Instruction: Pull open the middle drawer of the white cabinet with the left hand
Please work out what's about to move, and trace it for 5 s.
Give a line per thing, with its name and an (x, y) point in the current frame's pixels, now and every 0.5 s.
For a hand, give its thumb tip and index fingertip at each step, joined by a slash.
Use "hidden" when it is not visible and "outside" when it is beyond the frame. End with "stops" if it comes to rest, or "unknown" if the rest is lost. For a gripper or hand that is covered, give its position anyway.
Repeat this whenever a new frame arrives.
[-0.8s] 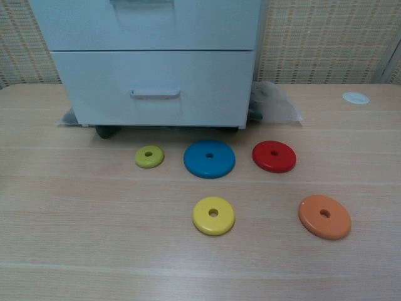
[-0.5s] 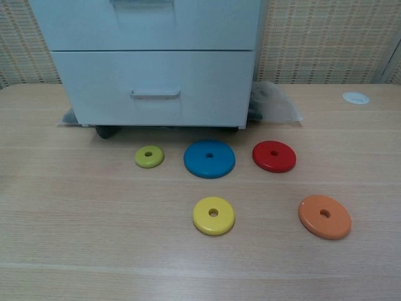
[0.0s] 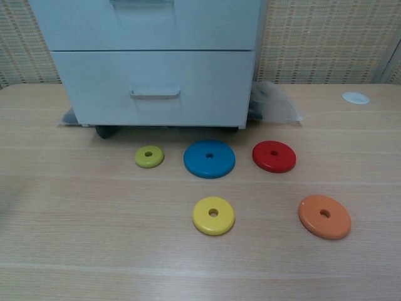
white cabinet drawer: (145, 5) (145, 5) (145, 5) (145, 5) (145, 5) (144, 7) (139, 11) (133, 16) (129, 19) (126, 23) (122, 27)
left robot hand: outside (0, 49)/(48, 38) (64, 11)/(110, 0) (88, 5)/(130, 0) (109, 0)/(146, 0) (111, 0)/(147, 0) (100, 1)/(138, 3) (88, 3)/(128, 8) (73, 9)/(118, 12) (61, 10)/(110, 15) (49, 12)/(102, 19)

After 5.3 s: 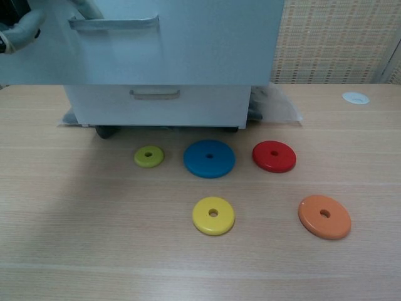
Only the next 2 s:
white cabinet drawer: (119, 29) (114, 34) stops
left robot hand: (41, 13)/(96, 21) (22, 17)/(84, 25) (6, 4)/(66, 17) (0, 0)/(19, 3) outside

